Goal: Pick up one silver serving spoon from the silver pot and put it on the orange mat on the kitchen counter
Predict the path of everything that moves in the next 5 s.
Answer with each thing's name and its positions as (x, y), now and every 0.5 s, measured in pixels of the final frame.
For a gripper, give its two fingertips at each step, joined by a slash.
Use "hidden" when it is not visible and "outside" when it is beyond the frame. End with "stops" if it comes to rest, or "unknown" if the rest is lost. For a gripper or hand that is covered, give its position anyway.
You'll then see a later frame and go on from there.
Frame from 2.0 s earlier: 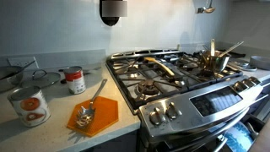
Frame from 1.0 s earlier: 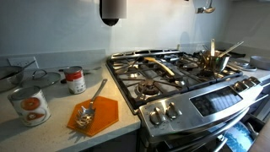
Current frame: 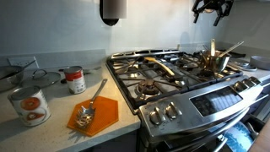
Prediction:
gripper: (214, 26)/(195, 24) (234, 31)/(214, 29) (234, 33)/(214, 30) (229, 40)/(211, 38) (234, 46)/(218, 45) (231, 52)/(218, 49) (226, 55)/(218, 53) (225, 57)/(219, 55) (225, 57)/(217, 54) (224, 56)/(216, 53) (223, 58)/(216, 55)

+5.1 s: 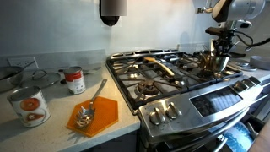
silver serving ladle: (220, 56) (222, 54) (229, 46) (224, 33) (200, 26) (176, 25) (170, 28) (159, 32) (128, 43) (120, 60) (111, 76)
gripper: (222, 58)/(217, 56) (223, 55)/(221, 54) (234, 46)/(231, 45) (231, 35)/(228, 34) (204, 25)/(201, 24) (177, 28)/(173, 28) (175, 30)/(171, 29) (161, 29)/(157, 28) (132, 45)/(127, 44) (121, 68)/(117, 67) (114, 76)/(110, 75)

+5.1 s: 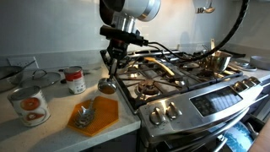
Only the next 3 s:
silver serving ladle: (110, 78) (109, 84) (109, 90) (109, 96) stops
gripper: (114, 76)/(110, 75) (109, 81)/(105, 81) (108, 90)/(103, 89) (110, 93)/(105, 93) (108, 95)/(104, 95) (111, 93)/(98, 94) (116, 79)/(97, 79)

